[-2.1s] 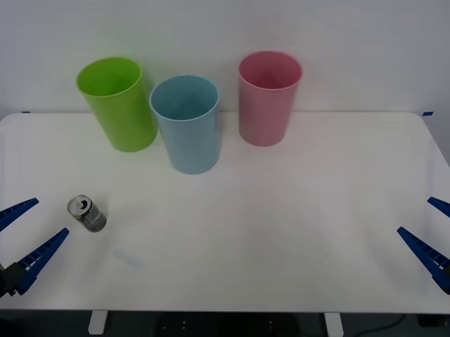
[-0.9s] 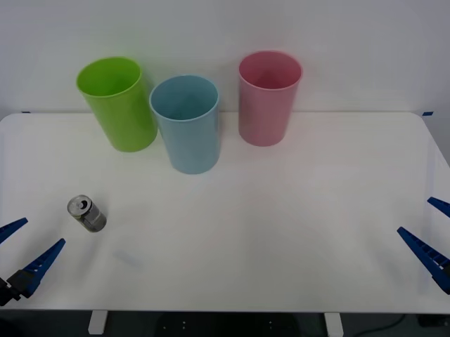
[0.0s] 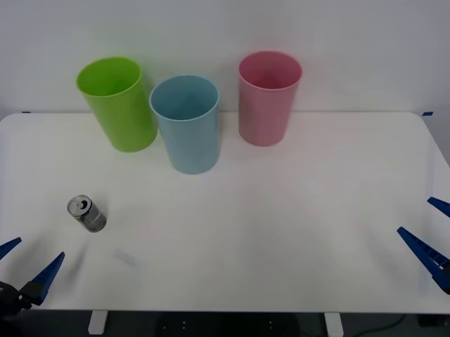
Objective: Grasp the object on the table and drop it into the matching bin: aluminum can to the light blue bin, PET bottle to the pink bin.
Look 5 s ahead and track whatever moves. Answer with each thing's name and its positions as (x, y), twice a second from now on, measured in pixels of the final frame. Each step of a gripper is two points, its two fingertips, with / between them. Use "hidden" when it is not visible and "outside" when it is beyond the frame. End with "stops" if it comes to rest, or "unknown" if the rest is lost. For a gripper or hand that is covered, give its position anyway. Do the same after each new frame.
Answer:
aluminum can: (87, 213) (87, 213) (87, 213) (87, 213) (87, 213) (87, 213) (85, 212) (82, 210) (78, 199) (73, 175) (75, 138)
robot's left gripper: (58, 254)/(18, 241) (74, 245)/(37, 234) (88, 233)/(52, 223) (101, 223)/(66, 215) (108, 213)/(73, 206) (110, 208)/(75, 201) (100, 206)/(84, 203) (92, 206)/(89, 205) (86, 195)/(83, 195) (83, 170)/(81, 169) (85, 131)/(83, 130)

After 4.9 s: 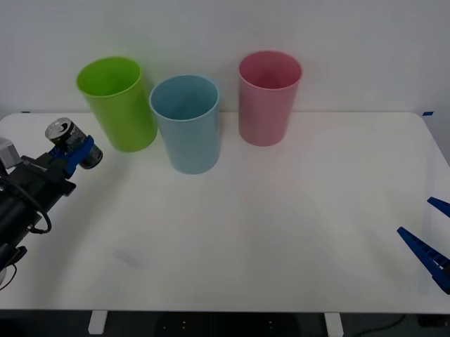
aluminum can: (74, 143) (84, 103) (105, 74) (126, 63) (147, 52) (164, 55) (172, 86) (180, 118) hidden hidden hidden
robot's left gripper: (85, 137)/(82, 137) (94, 95)/(92, 95) (115, 66)/(112, 66) (137, 47)/(135, 46) (162, 40)/(159, 39) (174, 37)/(171, 36) (176, 35)/(173, 34) (187, 39)/(164, 30) (196, 42)/(155, 26) (189, 46)/(149, 34) (163, 59)/(126, 47)

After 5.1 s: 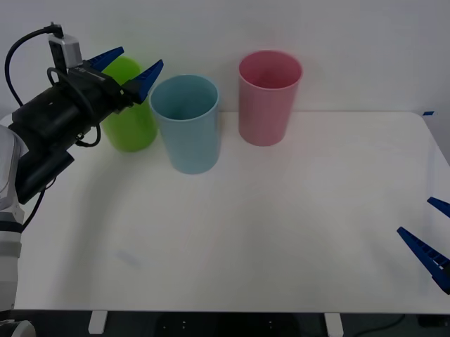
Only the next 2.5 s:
robot's left gripper: (158, 61)/(122, 49) (114, 82)/(80, 70) (71, 114)/(37, 101) (35, 158)/outside (13, 192)/outside (12, 209)/outside

